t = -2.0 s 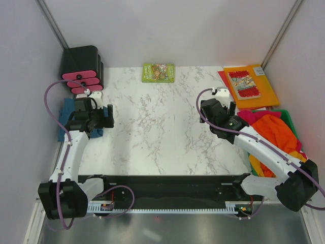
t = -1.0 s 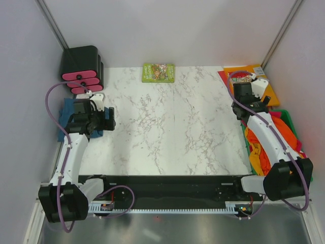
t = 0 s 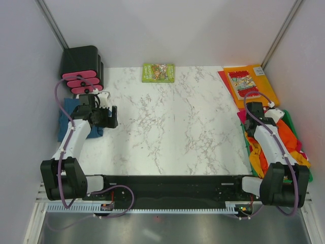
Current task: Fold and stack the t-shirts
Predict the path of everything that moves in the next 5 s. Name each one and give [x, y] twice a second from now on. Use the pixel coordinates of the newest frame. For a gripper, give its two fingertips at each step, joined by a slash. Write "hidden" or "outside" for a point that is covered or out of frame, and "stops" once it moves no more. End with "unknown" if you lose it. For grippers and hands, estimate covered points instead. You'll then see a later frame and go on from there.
orange t-shirt: [272, 141] [268, 139] [246, 128] [173, 113] [156, 134] [166, 140] [167, 140] [167, 140] [167, 140] [162, 138] [159, 136]
robot's left gripper: [103, 122]/[117, 124] [103, 123]/[117, 125] [103, 123]/[117, 124] [98, 107]/[113, 109] [98, 118]/[114, 120] [106, 126]/[119, 128] [122, 137]/[129, 140] [125, 146]/[129, 149] [127, 147]/[127, 147] [122, 119]/[122, 119] [121, 119]/[121, 119]
robot's right gripper: [256, 135]/[264, 142] [259, 134]/[259, 134] [239, 94]/[239, 94] [162, 61]/[162, 61] [182, 120]/[182, 120] [190, 118]/[204, 117] [191, 120]/[204, 119] [189, 121]/[202, 121] [189, 122]/[202, 121] [200, 123]/[212, 123] [193, 126]/[202, 126]

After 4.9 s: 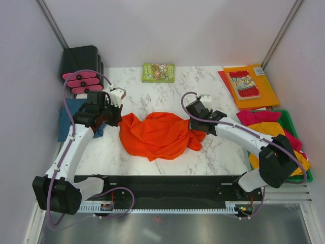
orange t-shirt: [159, 136] [159, 136] [159, 136] [161, 117] [163, 98] [165, 83] [165, 88] [165, 99] [165, 98] [167, 113] [165, 114]
robot's left gripper: [121, 119]/[121, 119] [120, 120]/[120, 120] [120, 120]/[120, 120] [120, 120]/[120, 120] [90, 82]/[90, 82] [90, 87]/[90, 87] [71, 67]/[71, 67] [81, 80]/[81, 80] [85, 81]/[85, 81] [79, 82]/[79, 82] [104, 93]/[104, 93]
robot's right gripper: [194, 125]/[204, 126] [191, 129]/[200, 129] [187, 131]/[195, 131] [193, 134]/[193, 134] [226, 65]/[226, 65] [224, 79]/[224, 79] [246, 60]/[246, 60] [237, 78]/[237, 78] [228, 83]/[228, 83] [243, 73]/[243, 73] [209, 89]/[209, 89]

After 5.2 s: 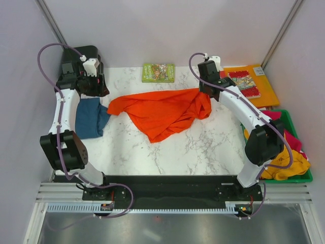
orange t-shirt: [164, 112] [164, 112] [164, 112] [164, 112] [164, 112] [164, 112] [164, 112] [160, 113] [155, 113] [155, 110] [156, 103]
robot's left gripper: [99, 91]/[109, 92] [136, 110]/[144, 115] [145, 132]/[150, 138] [149, 137]/[155, 143] [152, 133]/[157, 138] [153, 134]/[153, 134] [134, 108]/[134, 108] [104, 89]/[104, 89] [102, 86]/[102, 86] [103, 90]/[103, 90] [99, 82]/[99, 82]
robot's right gripper: [205, 87]/[212, 87] [202, 93]/[213, 93] [197, 107]/[207, 107] [196, 109]/[206, 108] [197, 110]/[206, 109] [197, 109]/[206, 109] [203, 107]/[213, 107] [199, 110]/[208, 110] [193, 105]/[201, 106] [194, 101]/[195, 101] [204, 77]/[204, 77]

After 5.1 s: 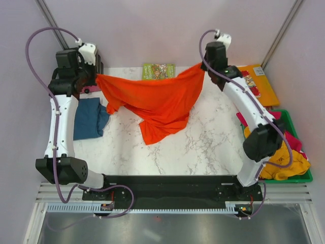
orange t-shirt: [156, 102] [157, 81] [164, 93] [166, 115] [165, 137] [164, 136] [163, 128] [162, 123] [162, 126] [162, 132] [162, 134]
robot's left gripper: [96, 76]/[96, 76] [78, 57]/[78, 57] [38, 59]/[38, 59] [65, 76]/[65, 76] [103, 103]/[103, 103] [110, 103]/[110, 103] [108, 88]/[108, 88] [111, 83]/[111, 83] [108, 88]/[108, 88] [108, 104]/[108, 104] [101, 107]/[101, 107]
robot's right gripper: [207, 63]/[207, 63] [241, 42]/[241, 42] [302, 39]/[302, 39] [266, 51]/[266, 51] [220, 77]/[220, 77] [203, 75]/[203, 75] [201, 66]/[201, 66] [201, 68]/[201, 68] [198, 77]/[198, 77] [203, 102]/[203, 102] [207, 108]/[207, 108]

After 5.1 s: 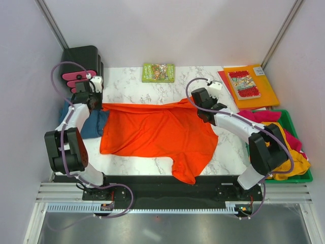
orange t-shirt: [162, 134] [162, 127] [167, 110] [173, 102] [166, 109] [166, 76] [164, 75] [163, 120] [168, 135] [170, 136] [164, 124]
robot's left gripper: [100, 105]/[100, 105] [103, 95]/[103, 95] [87, 69]/[87, 69] [64, 86]/[64, 86] [70, 71]/[70, 71] [77, 35]/[77, 35] [48, 64]/[48, 64] [59, 52]/[59, 52] [115, 112]/[115, 112] [117, 97]/[117, 97] [116, 86]/[116, 86]
robot's right gripper: [209, 106]/[209, 106] [217, 95]/[217, 95] [237, 58]/[237, 58] [310, 38]/[310, 38] [267, 33]/[267, 33] [228, 22]/[228, 22] [282, 17]/[282, 17] [260, 17]/[260, 17] [213, 77]/[213, 77] [203, 72]/[203, 72] [203, 71]/[203, 71]

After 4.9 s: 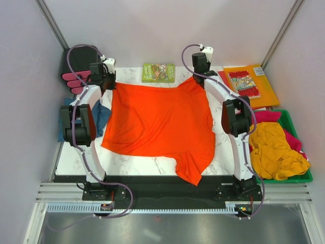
orange t-shirt: [164, 124] [164, 125] [164, 130] [164, 133] [162, 128] [161, 127] [161, 129] [162, 131] [162, 134] stops
robot's left gripper: [116, 84]/[116, 84] [116, 85]/[116, 85] [113, 92]/[113, 92] [112, 103]/[112, 103] [110, 79]/[110, 79] [112, 84]/[112, 84] [108, 90]/[108, 90] [107, 98]/[107, 98] [109, 108]/[109, 108] [110, 114]/[111, 114] [106, 97]/[115, 98]
robot's right gripper: [204, 70]/[204, 70] [201, 73]/[201, 73] [199, 97]/[199, 97] [202, 113]/[202, 113] [204, 81]/[204, 81] [207, 89]/[207, 89] [214, 96]/[214, 96] [217, 103]/[217, 103] [214, 117]/[214, 117] [210, 121]/[214, 122] [198, 103]/[206, 104]

